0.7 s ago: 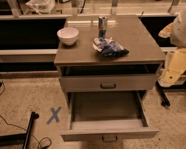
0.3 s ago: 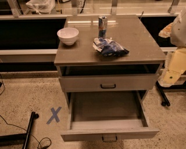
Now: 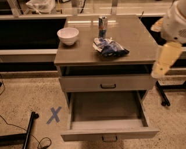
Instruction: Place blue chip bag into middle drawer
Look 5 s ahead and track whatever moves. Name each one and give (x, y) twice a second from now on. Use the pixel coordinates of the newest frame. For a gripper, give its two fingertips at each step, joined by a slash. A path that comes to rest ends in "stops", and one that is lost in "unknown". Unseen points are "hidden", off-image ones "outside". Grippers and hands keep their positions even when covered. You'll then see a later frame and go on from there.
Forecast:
blue chip bag: (110, 47) (110, 47) (110, 47) (110, 48) (108, 49) (107, 48) (112, 46) (120, 60) (120, 77) (118, 90) (121, 93)
white robot gripper with yellow fingers: (156, 76)/(152, 29) (135, 66)/(134, 24) (119, 62)/(121, 29) (108, 60)/(110, 38) (103, 53)/(104, 43) (103, 46)/(104, 43) (113, 42)/(113, 38) (123, 56)/(123, 51) (122, 73)/(122, 69) (119, 85)/(119, 82) (122, 89)/(123, 85)

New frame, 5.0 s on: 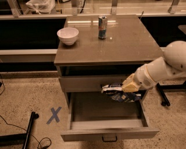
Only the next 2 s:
blue chip bag: (121, 93) (122, 101) (121, 107) (118, 113) (115, 122)
white robot gripper with yellow fingers: (122, 89)/(123, 85) (126, 98)/(126, 94) (126, 105)/(126, 102) (123, 111)/(124, 105) (120, 116)/(124, 102)

